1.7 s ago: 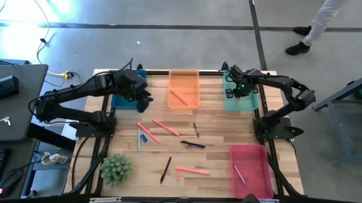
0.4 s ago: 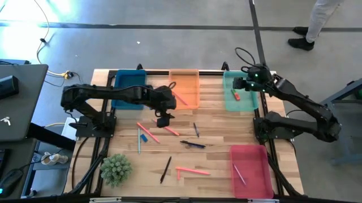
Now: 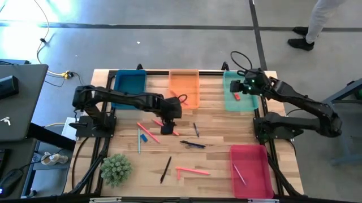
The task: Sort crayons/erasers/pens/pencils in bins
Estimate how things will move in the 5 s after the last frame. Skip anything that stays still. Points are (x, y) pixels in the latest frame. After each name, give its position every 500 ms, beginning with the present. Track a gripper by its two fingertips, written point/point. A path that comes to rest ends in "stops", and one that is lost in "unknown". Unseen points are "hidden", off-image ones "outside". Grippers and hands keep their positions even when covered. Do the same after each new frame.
pink crayon: (166, 127) (166, 127) (166, 127) (166, 127) (166, 127) (167, 122) (175, 100) (182, 86) (181, 92) stops
robot's left gripper: (177, 118)/(176, 126) (178, 126)/(177, 133) (178, 127)/(177, 134) (177, 129)/(175, 136) (176, 134)/(176, 134) (179, 126)/(179, 126) (188, 93)/(188, 93) (190, 70)/(190, 70) (190, 79)/(191, 79) (188, 80)/(190, 81) (186, 74)/(188, 76)

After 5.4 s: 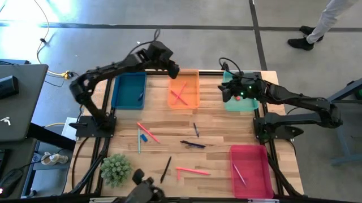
robot's left gripper: (175, 64)/(178, 66) (160, 78)/(163, 81) (158, 96)/(161, 99) (157, 97)/(159, 100) (152, 93)/(154, 96) (151, 92)/(154, 96) (152, 92)/(154, 95) (152, 92)/(154, 95) (148, 96)/(149, 100) (146, 97)/(147, 100) (149, 100)/(150, 102)
robot's right gripper: (217, 87)/(221, 84) (212, 90)/(214, 87) (205, 99)/(207, 95) (202, 113)/(205, 109) (199, 124)/(204, 121) (195, 129)/(199, 127) (195, 133)/(199, 131) (197, 134)/(199, 132) (199, 133)/(199, 133) (195, 133)/(195, 133) (181, 131)/(181, 131)

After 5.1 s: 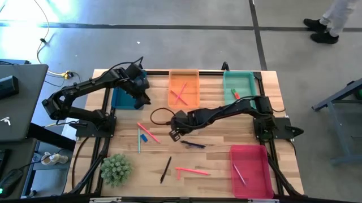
robot's left gripper: (150, 101)/(150, 104) (153, 101)/(154, 105) (160, 105)/(158, 108) (164, 104)/(162, 107) (164, 105)/(163, 106) (164, 105)/(164, 105) (163, 95)/(163, 95) (147, 87)/(147, 87) (133, 87)/(134, 88) (133, 91)/(134, 91) (133, 91)/(134, 93)
robot's right gripper: (179, 130)/(179, 130) (167, 117)/(168, 117) (164, 110)/(164, 110) (163, 110)/(163, 110) (163, 110)/(163, 110) (162, 110)/(164, 108) (167, 106)/(172, 102) (173, 102)/(177, 97) (174, 103)/(179, 98) (175, 109)/(179, 104) (174, 113)/(179, 107)

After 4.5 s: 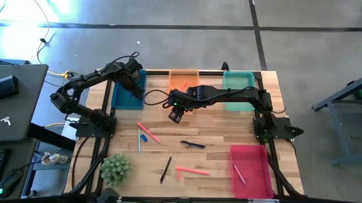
short blue pen: (196, 146) (196, 146) (196, 146) (196, 146) (196, 146) (196, 146) (196, 146) (196, 146) (196, 147) (194, 152) (194, 154)
robot's left gripper: (133, 91)/(134, 91) (133, 91)/(134, 93) (130, 87)/(134, 90) (135, 82)/(138, 85) (137, 92)/(139, 95) (139, 97)/(141, 100) (138, 95)/(140, 98) (138, 95)/(140, 98) (137, 93)/(140, 97) (135, 95)/(137, 98) (134, 96)/(136, 100)
robot's right gripper: (175, 109)/(179, 104) (174, 113)/(179, 107) (175, 119)/(178, 114) (183, 129)/(186, 124) (195, 140)/(197, 133) (183, 144)/(185, 138) (182, 146)/(183, 140) (182, 147)/(184, 141) (184, 142)/(184, 140) (184, 141)/(184, 141) (185, 136)/(185, 136)

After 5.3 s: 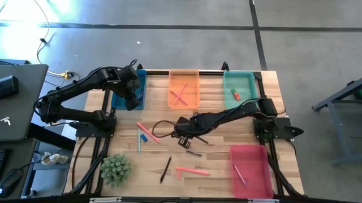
black pen: (197, 136) (200, 137) (212, 136) (225, 134) (236, 148) (240, 163) (241, 169) (242, 174) stops
short blue pen: (194, 153) (195, 151) (196, 148) (196, 145) (198, 141) (199, 138) (199, 135) (200, 133) (201, 131) stops
robot's left gripper: (134, 96)/(136, 100) (136, 94)/(138, 99) (136, 94)/(138, 99) (135, 94)/(138, 99) (135, 95)/(138, 98) (135, 95)/(138, 98) (137, 100)/(140, 103) (139, 110)/(142, 114) (142, 120)/(142, 125) (153, 121)/(151, 126) (155, 127)/(153, 132)
robot's right gripper: (186, 132)/(186, 131) (188, 131)/(188, 131) (197, 132)/(197, 132) (214, 128)/(214, 127) (229, 138)/(230, 138) (238, 154)/(239, 154) (241, 162)/(241, 162) (241, 163)/(242, 162) (241, 163)/(244, 161) (234, 155)/(237, 154) (231, 139)/(235, 138)

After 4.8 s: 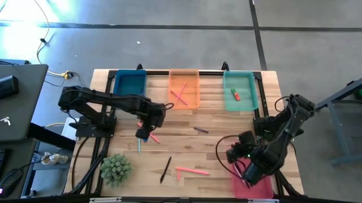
pink crayon: (148, 133) (148, 133) (148, 133) (149, 132) (149, 131) (149, 130) (156, 119) (164, 104) (169, 99) (173, 97) (177, 95)
robot's left gripper: (155, 124)/(153, 129) (152, 130)/(150, 135) (151, 131)/(149, 136) (151, 129)/(149, 134) (151, 131)/(150, 133) (151, 132)/(151, 132) (155, 130)/(154, 130) (173, 110)/(173, 110) (183, 86)/(183, 86) stops
robot's right gripper: (232, 144)/(235, 143) (230, 132)/(234, 130) (229, 125)/(232, 124) (228, 124)/(232, 122) (228, 124)/(232, 122) (228, 123)/(232, 122) (227, 123)/(231, 122) (226, 118)/(229, 117) (225, 110)/(228, 108) (225, 102)/(229, 100) (224, 101)/(228, 99)

